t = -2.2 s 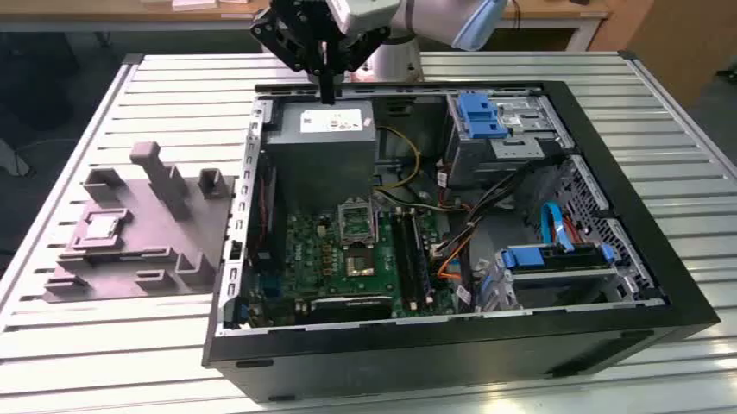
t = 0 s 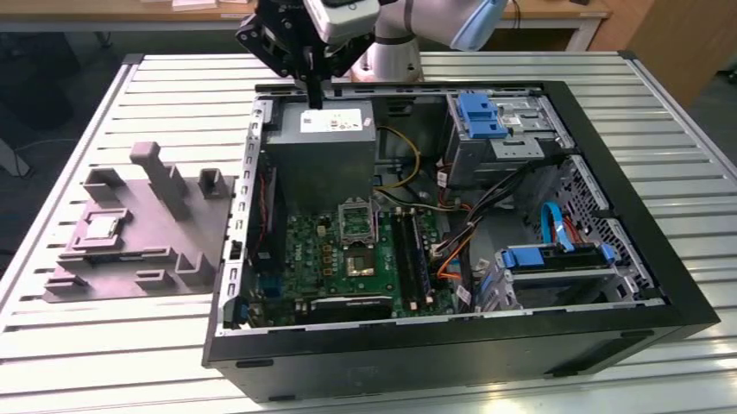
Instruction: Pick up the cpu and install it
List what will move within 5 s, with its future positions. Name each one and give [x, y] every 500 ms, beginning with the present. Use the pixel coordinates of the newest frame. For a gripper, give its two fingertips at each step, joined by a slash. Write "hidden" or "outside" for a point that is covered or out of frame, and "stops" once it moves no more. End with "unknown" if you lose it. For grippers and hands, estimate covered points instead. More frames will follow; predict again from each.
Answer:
gripper: [318, 107]/[318, 107] [312, 111]/[312, 111] [311, 111]/[310, 111] [310, 112]/[309, 112] [309, 112]/[309, 112] stops

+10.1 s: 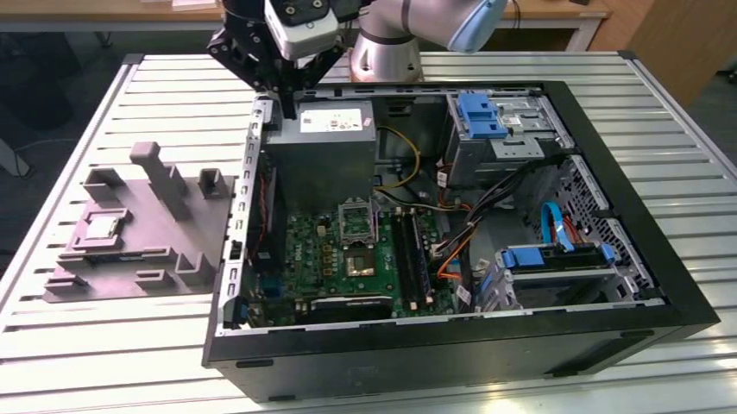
gripper: [293, 117]/[293, 117] [292, 118]/[292, 118] [291, 118]/[290, 118] [290, 119]/[289, 119] [289, 119]/[288, 119] [287, 119]/[287, 119] [283, 120]/[283, 120] [280, 120]/[280, 120] [277, 122]/[277, 122] stops

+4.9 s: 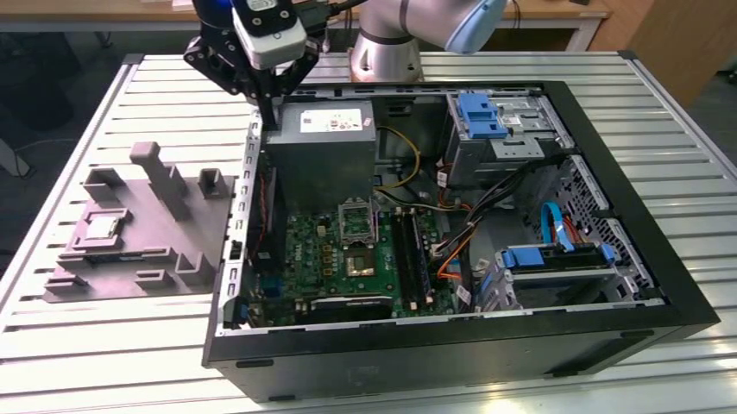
gripper: [273, 123]/[273, 123] [271, 124]/[271, 124] [270, 124]/[269, 124] [262, 128]/[261, 128] [260, 128]/[260, 128] stops

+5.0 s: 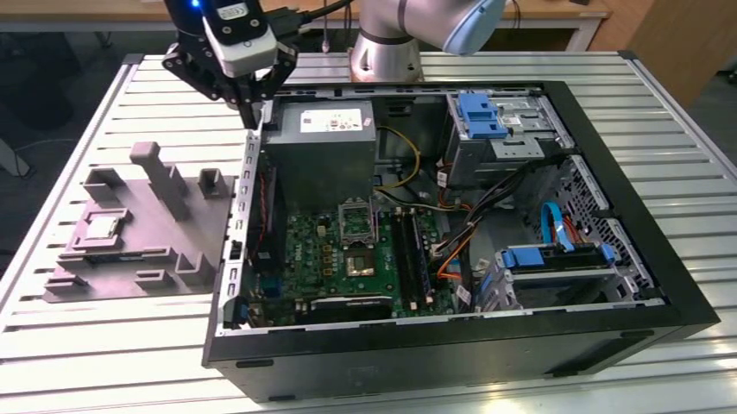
gripper: [255, 128]/[255, 128] [255, 128]/[254, 128] [253, 128]/[252, 128] [252, 128]/[252, 128] [251, 128]/[251, 128] [250, 129]/[250, 129] [249, 129]/[248, 129] [248, 129]/[247, 129] [245, 129]/[245, 129] [241, 129]/[241, 129] [238, 129]/[237, 129]

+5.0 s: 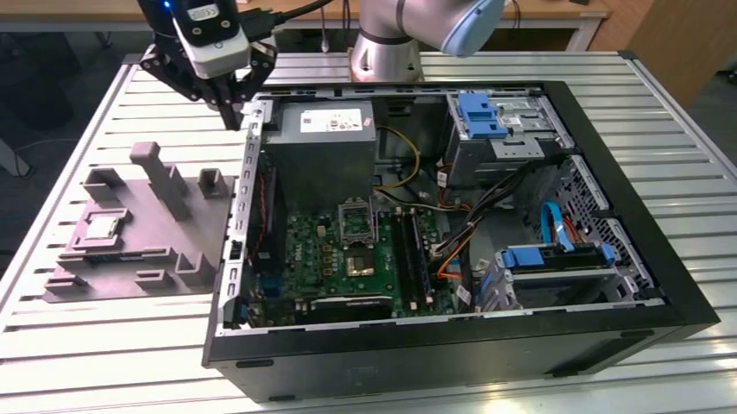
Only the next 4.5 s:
gripper: [238, 129]/[237, 129] [235, 130]/[234, 130] [232, 130]/[232, 130] [230, 130]/[230, 130] [229, 130]/[228, 130] [227, 130]/[227, 130] [226, 130]/[225, 130] [224, 131]/[224, 131] stops

